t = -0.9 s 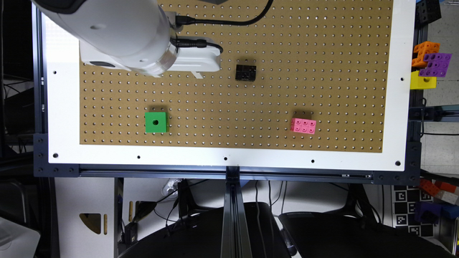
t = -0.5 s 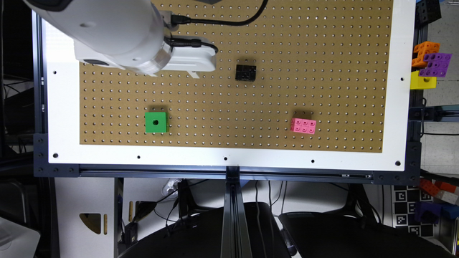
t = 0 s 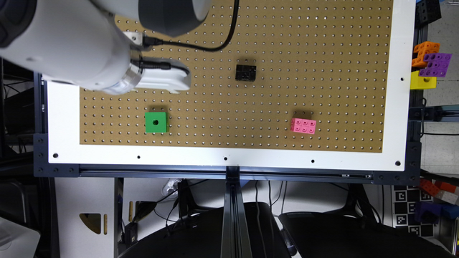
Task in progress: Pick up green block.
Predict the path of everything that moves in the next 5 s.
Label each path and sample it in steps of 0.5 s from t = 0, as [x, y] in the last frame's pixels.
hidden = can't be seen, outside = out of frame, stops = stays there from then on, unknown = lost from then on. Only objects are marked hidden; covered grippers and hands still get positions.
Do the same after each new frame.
gripper: [154, 87] [136, 98] [133, 103] [141, 111] [145, 113] [151, 117] [155, 118] [158, 125] [160, 126] [160, 125] [155, 125]

